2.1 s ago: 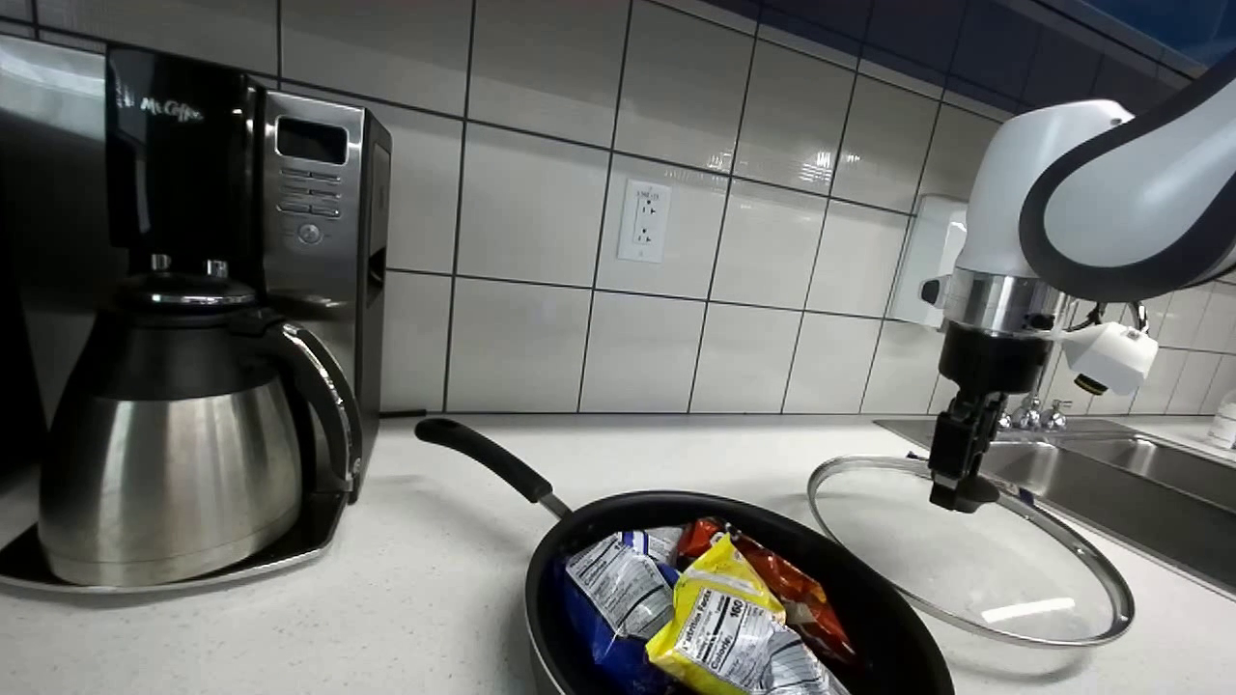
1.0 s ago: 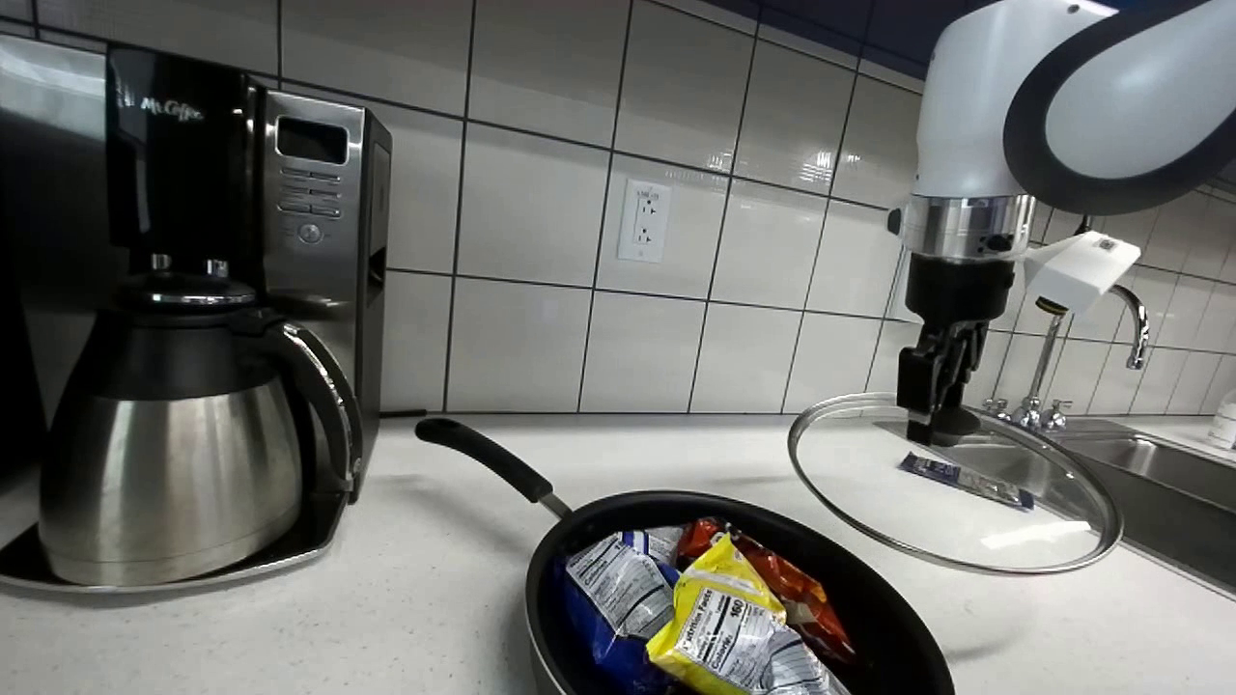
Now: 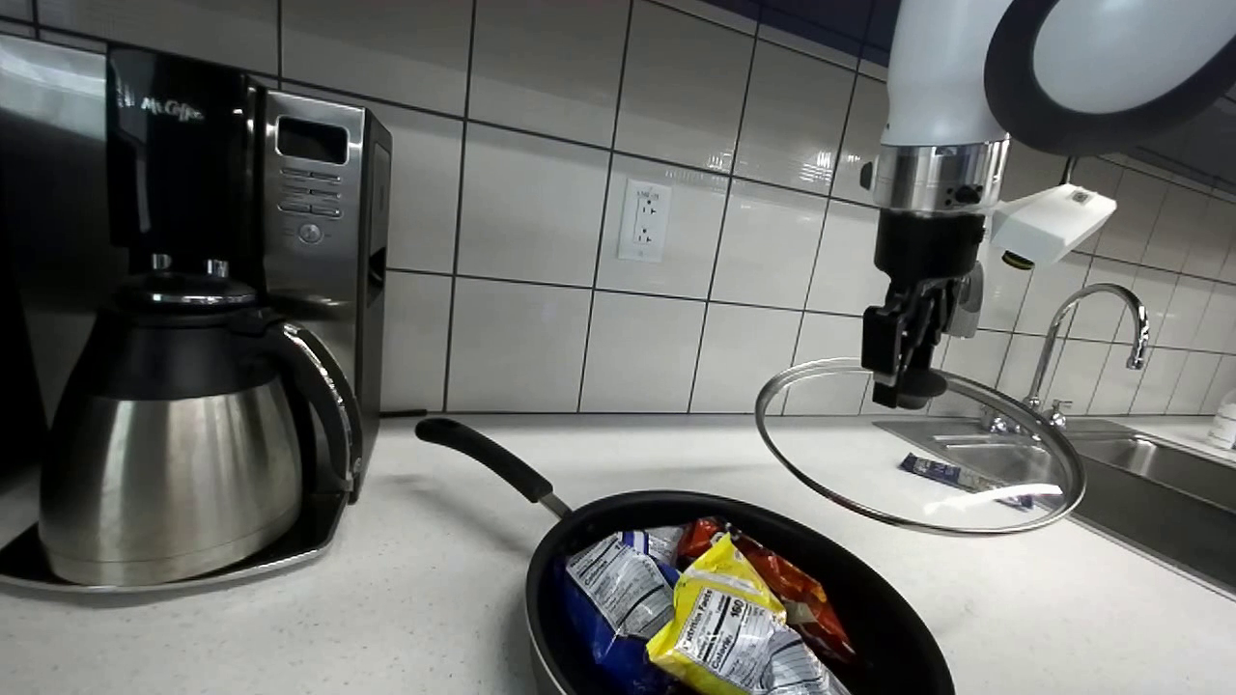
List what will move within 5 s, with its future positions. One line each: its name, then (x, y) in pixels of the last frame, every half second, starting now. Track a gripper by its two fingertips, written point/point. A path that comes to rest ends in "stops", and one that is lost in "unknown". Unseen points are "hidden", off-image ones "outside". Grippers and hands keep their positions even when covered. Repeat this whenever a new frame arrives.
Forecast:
glass lid with black knob: (919, 446) (887, 444) (846, 446) (792, 461) (743, 485) (706, 512) (689, 542) (702, 571) (710, 578) (717, 583) (719, 584)
gripper: (910, 378)/(887, 402) (879, 373)/(857, 396) (840, 369)/(821, 391) (789, 378)/(772, 401) (735, 402)/(716, 426) (704, 418)/(685, 444) (693, 442)/(673, 468) (701, 466)/(682, 494) (705, 474)/(687, 504) stops

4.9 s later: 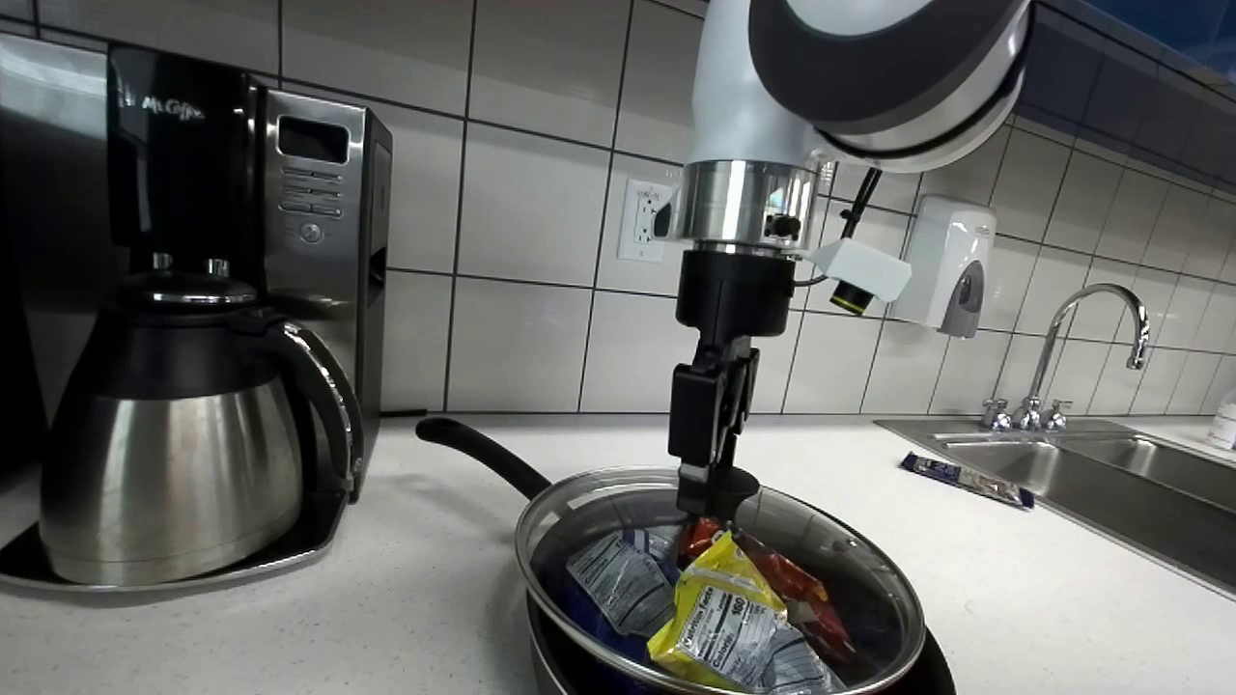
glass lid with black knob: (720, 583) (717, 588) (737, 609) (753, 619) (754, 616) (749, 608) stops
gripper: (712, 477)/(695, 506) (713, 479)/(695, 510) (725, 514)/(708, 551) (750, 518)/(734, 556) (746, 513)/(727, 549) (743, 511)/(722, 547) (743, 512)/(722, 548) (740, 514)/(719, 551) (740, 514)/(719, 554) (743, 488)/(711, 540) (746, 425)/(712, 467)

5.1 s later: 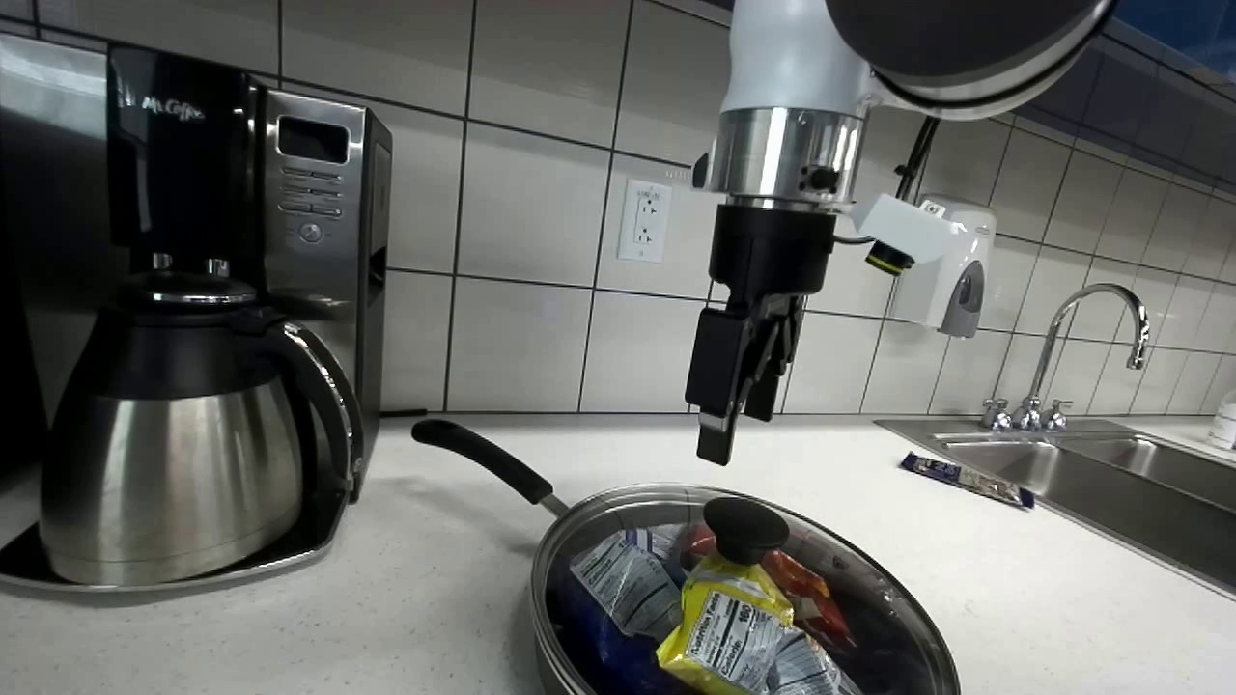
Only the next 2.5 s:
gripper: (752, 415)/(717, 456) (822, 367)/(774, 403) (880, 362)/(825, 398) stops

